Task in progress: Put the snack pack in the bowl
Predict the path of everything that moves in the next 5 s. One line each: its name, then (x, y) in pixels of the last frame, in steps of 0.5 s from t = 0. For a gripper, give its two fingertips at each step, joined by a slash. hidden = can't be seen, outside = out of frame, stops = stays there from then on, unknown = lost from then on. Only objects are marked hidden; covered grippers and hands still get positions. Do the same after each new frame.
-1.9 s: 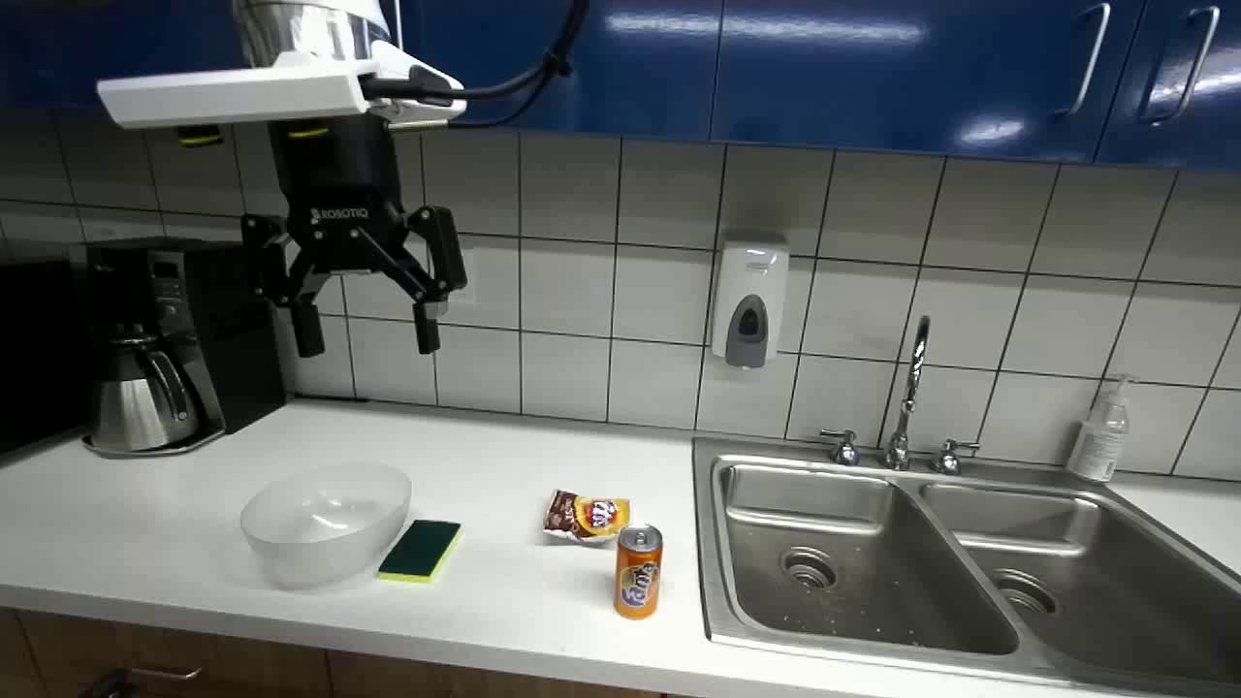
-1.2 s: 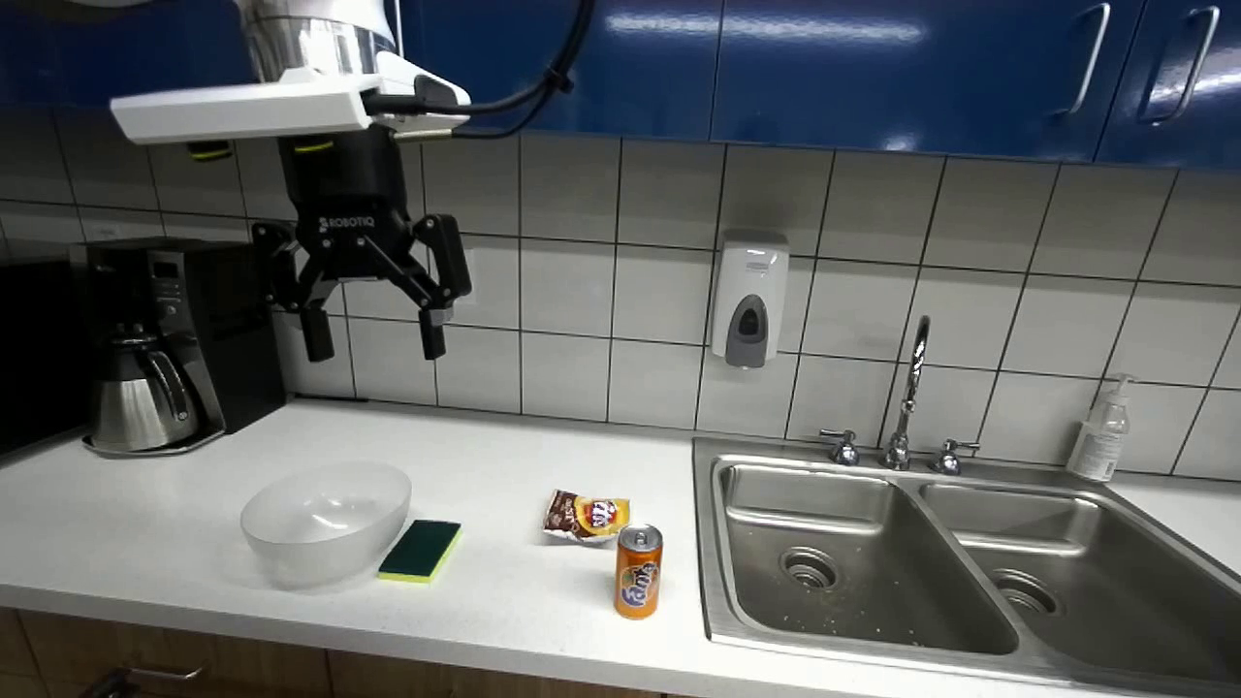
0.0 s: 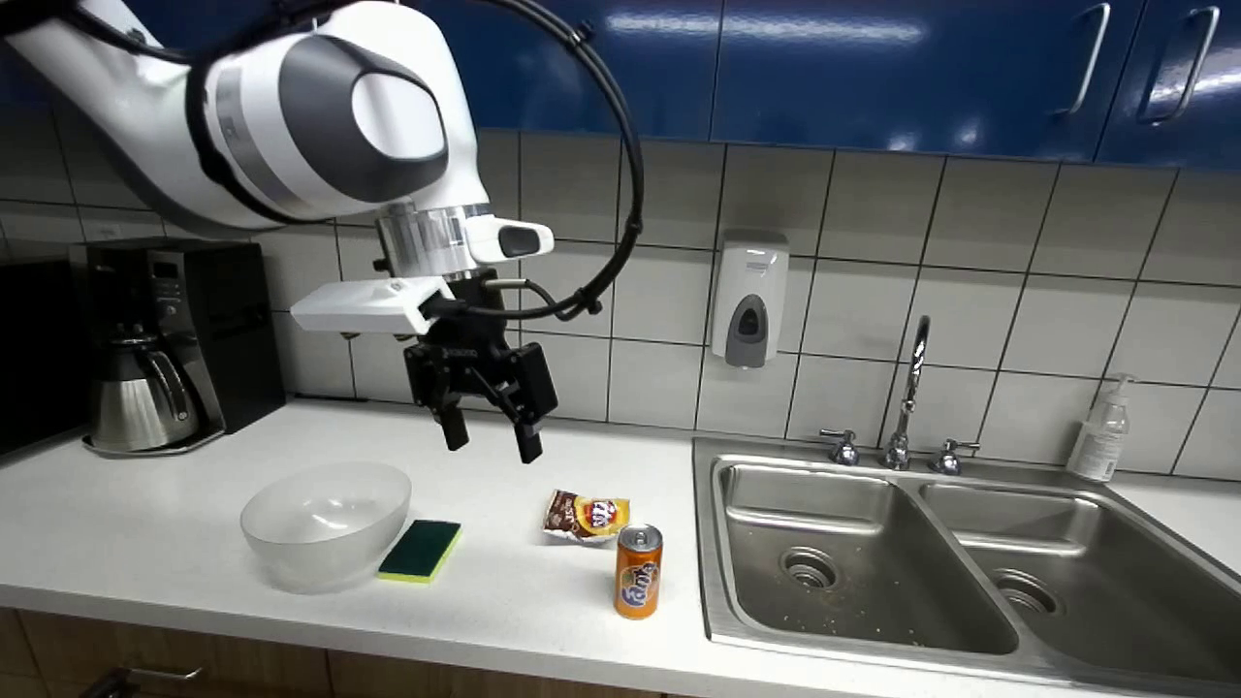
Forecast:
gripper: (532, 456)/(460, 448) (567, 486)/(506, 475) (591, 499)/(537, 489) (584, 506)/(539, 493) (589, 507)/(550, 497) (599, 514)/(563, 505) (606, 508)/(571, 499) (606, 509)/(572, 501) (594, 522)/(578, 517) (584, 520)/(584, 520) (587, 502)/(586, 502)

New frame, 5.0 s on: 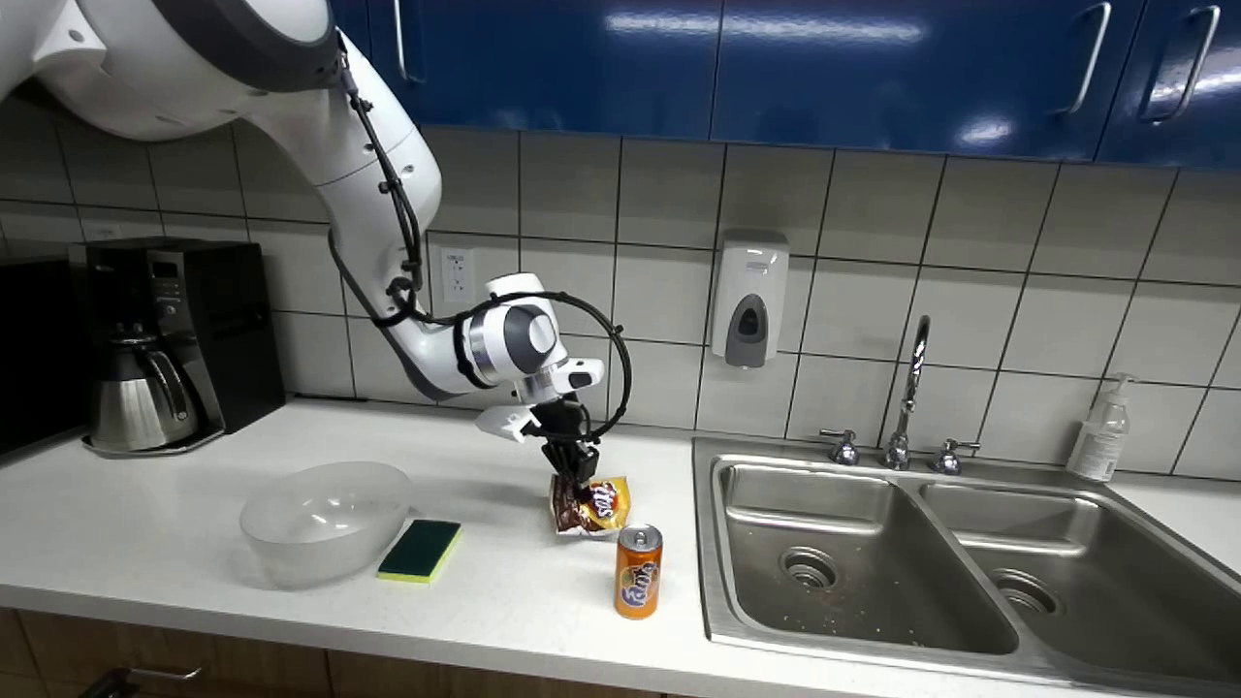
brown and yellow snack pack: (589, 504) (577, 464) (534, 424) (479, 397) (432, 406) (387, 423) (358, 446) (340, 472) (324, 527) stops
gripper: (587, 502)/(586, 502) (578, 460)/(577, 460) (533, 422)/(532, 422) (478, 392)/(478, 392) (416, 390)/(416, 390) (380, 415)/(380, 415) (358, 443)/(357, 442) (340, 462)/(340, 462) (345, 491)/(323, 485) (370, 477)/(315, 463) (342, 440)/(269, 423)

